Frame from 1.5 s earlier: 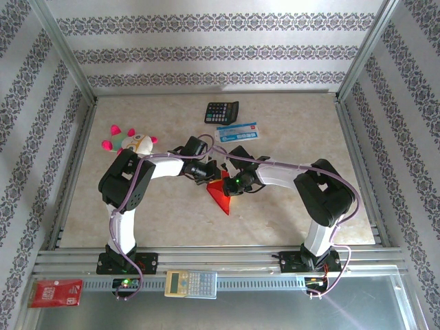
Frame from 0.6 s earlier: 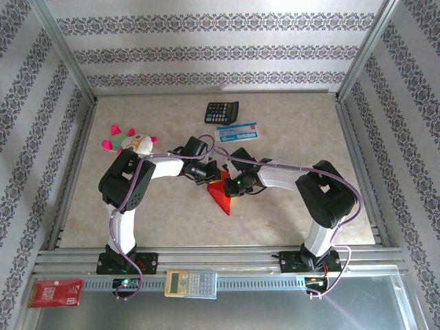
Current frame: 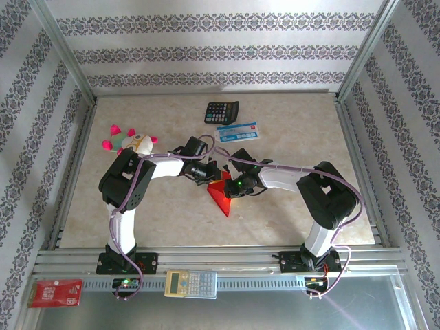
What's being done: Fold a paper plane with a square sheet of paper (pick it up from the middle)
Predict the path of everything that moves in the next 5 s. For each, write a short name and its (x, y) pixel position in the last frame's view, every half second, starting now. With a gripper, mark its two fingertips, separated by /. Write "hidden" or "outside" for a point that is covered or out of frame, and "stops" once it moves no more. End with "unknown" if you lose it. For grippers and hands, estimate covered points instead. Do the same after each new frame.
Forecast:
robot's left gripper: (221, 181)/(221, 180) (221, 181)/(221, 180) (214, 175)/(217, 173) (212, 194)/(213, 194) (228, 208)/(228, 207) (228, 211)/(228, 211) (227, 213)/(227, 213) (228, 216)/(229, 215) (229, 217)/(229, 217) (230, 219)/(230, 219) (226, 208)/(226, 208)

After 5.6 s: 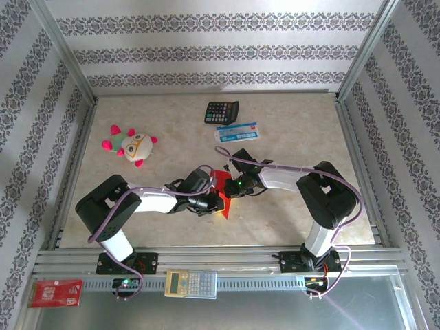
robot's left gripper: (224, 208)/(224, 208) (221, 205)/(222, 204) (222, 200)/(222, 200) (220, 202)/(221, 202) (220, 202)/(221, 202) (220, 202)/(221, 202) (221, 202)/(221, 202) (220, 201)/(221, 201) (217, 199)/(217, 198) (206, 186)/(208, 186) (217, 196)/(220, 195)
robot's right gripper: (227, 195)/(227, 195) (227, 195)/(227, 195) (227, 195)/(227, 195) (227, 195)/(227, 195) (231, 191)/(236, 191) (230, 207)/(230, 207) (222, 212)/(222, 212) (223, 213)/(223, 213) (224, 212)/(224, 212) stops

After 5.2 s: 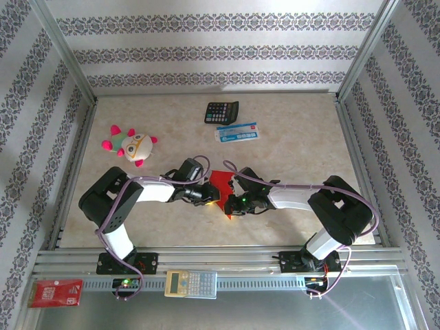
red folded paper: (222, 190) (223, 190) (225, 199) (225, 199) (225, 199) (225, 199) (226, 198) (227, 197) (227, 197) (226, 196) (223, 195)
robot's left gripper: (217, 200)/(220, 199) (210, 192)/(213, 191) (195, 182)/(203, 179) (193, 192)/(204, 187) (206, 204)/(216, 201) (209, 207)/(219, 204) (213, 205)/(222, 202) (216, 201)/(225, 197) (219, 200)/(222, 199) (219, 199)/(219, 199) (213, 195)/(214, 195)
robot's right gripper: (226, 213)/(227, 213) (227, 213)/(227, 213) (235, 222)/(236, 222) (232, 202)/(244, 200) (232, 202)/(241, 201) (237, 205)/(241, 205) (239, 206)/(241, 206) (239, 205)/(241, 205) (239, 205)/(242, 205) (239, 202)/(248, 201) (225, 208)/(235, 204)

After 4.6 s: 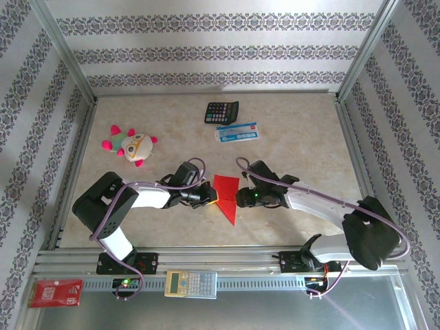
red folded paper: (226, 196) (222, 194) (218, 193) (216, 193) (215, 193) (214, 192) (215, 194) stops
robot's left gripper: (218, 199)/(218, 199) (213, 196)/(213, 196) (213, 195)/(213, 195) (213, 196)/(213, 195) (212, 195)/(213, 195) (212, 196)/(212, 195) (194, 186)/(199, 181) (201, 199)/(202, 198) (206, 197)/(206, 197) stops
robot's right gripper: (239, 201)/(248, 200) (223, 209)/(232, 205) (215, 209)/(224, 205) (218, 206)/(224, 204) (220, 205)/(224, 204) (222, 203)/(222, 203) (226, 202)/(226, 201) (225, 206)/(225, 206) stops

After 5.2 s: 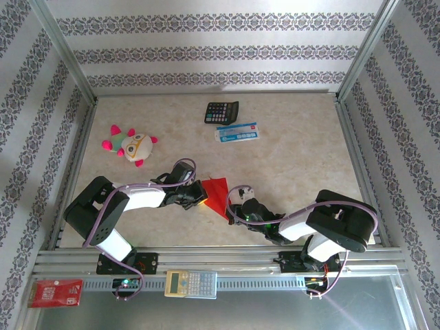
robot's left gripper: (206, 198)/(207, 198) (206, 198)/(207, 198) (206, 198)/(207, 198) (206, 198)/(206, 198) (206, 192)/(209, 190) (218, 190)/(219, 190) (221, 190)/(222, 190) (222, 190)/(223, 190) (222, 191)/(222, 191) (221, 186)/(224, 185) (225, 188)/(230, 186)

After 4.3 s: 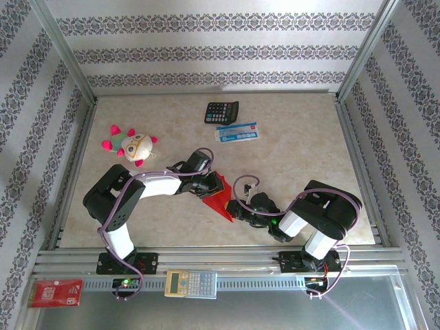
robot's left gripper: (221, 190)/(223, 189) (221, 186)/(225, 184) (230, 187)/(234, 185) (227, 189)/(231, 187) (222, 191)/(225, 189) (219, 193)/(222, 191) (217, 193)/(221, 192) (222, 184)/(227, 182) (223, 183)/(227, 181) (217, 181)/(221, 179) (215, 184)/(218, 182)

